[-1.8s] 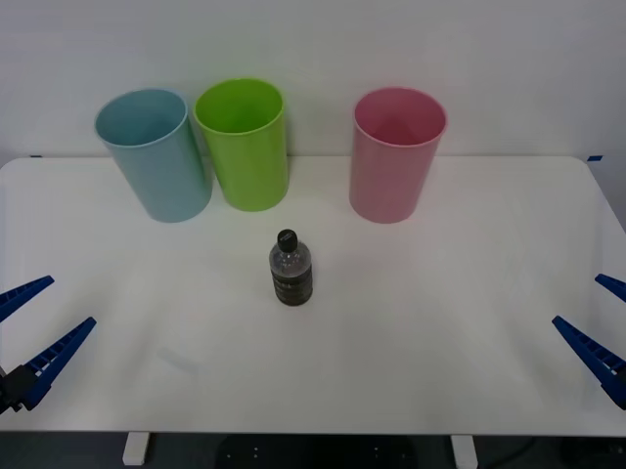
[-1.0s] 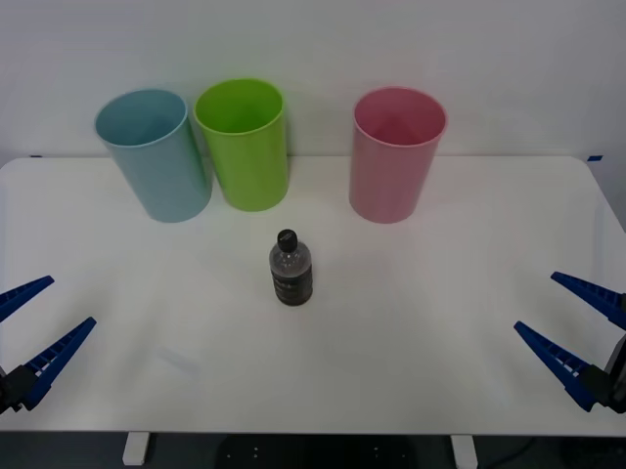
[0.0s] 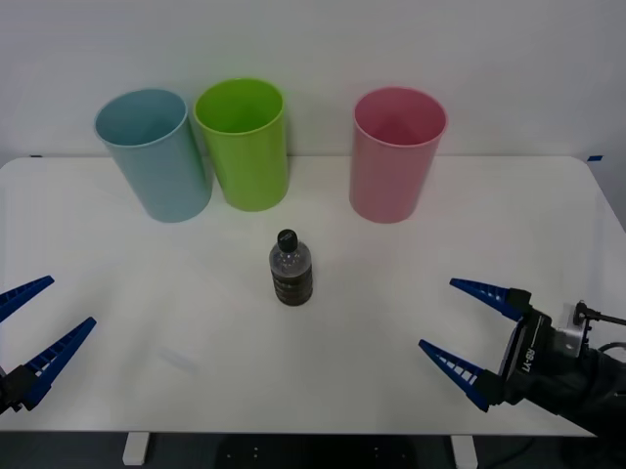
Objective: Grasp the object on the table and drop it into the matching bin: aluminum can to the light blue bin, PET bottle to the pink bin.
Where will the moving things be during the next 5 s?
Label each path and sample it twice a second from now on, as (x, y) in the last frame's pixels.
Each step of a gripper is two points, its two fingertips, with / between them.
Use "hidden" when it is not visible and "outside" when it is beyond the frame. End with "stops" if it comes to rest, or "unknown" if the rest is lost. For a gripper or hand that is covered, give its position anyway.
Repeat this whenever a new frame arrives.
robot's right gripper: (426, 340)/(453, 285) (384, 330)/(417, 279) (361, 313)/(398, 265) (340, 297)/(380, 256) (322, 291)/(360, 252) (301, 289)/(338, 251) (279, 287)/(317, 249) (263, 286)/(303, 247) (262, 281)/(298, 247) (276, 268)/(286, 260) (277, 269)/(286, 261)

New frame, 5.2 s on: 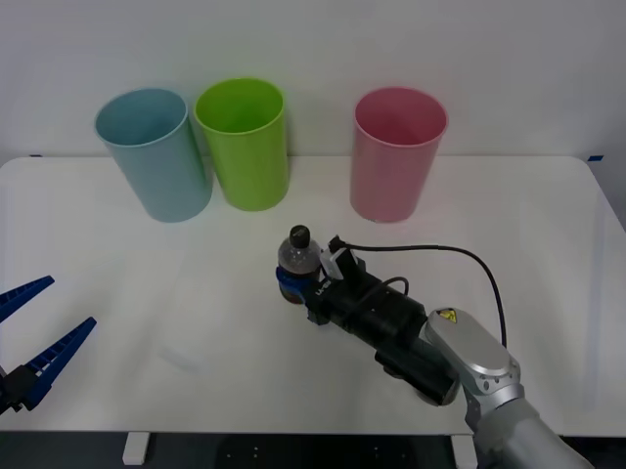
PET bottle with black cap: (298, 267) (318, 236) (343, 205) (368, 173) (398, 129) (428, 87) (436, 64) (427, 53) (421, 52) (414, 64) (394, 141)
robot's right gripper: (283, 263)/(291, 255) (300, 234)/(309, 227) (321, 202)/(332, 196) (344, 168)/(354, 163) (374, 123)/(384, 118) (405, 78)/(415, 73) (415, 55)/(426, 51) (408, 44)/(418, 40) (403, 46)/(414, 43) (395, 48)/(420, 41) (382, 51)/(430, 38)

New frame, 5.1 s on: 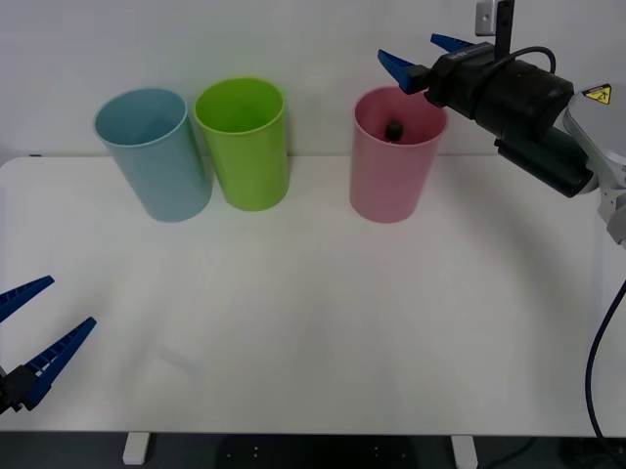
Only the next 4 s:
robot's right gripper: (382, 51)/(430, 38) (383, 58)/(430, 44) (395, 87)/(441, 68) (413, 138)/(458, 108) (439, 190)/(486, 151) (475, 234)/(519, 192) (496, 268)/(538, 226) (509, 293)/(547, 255) (517, 309)/(555, 273)

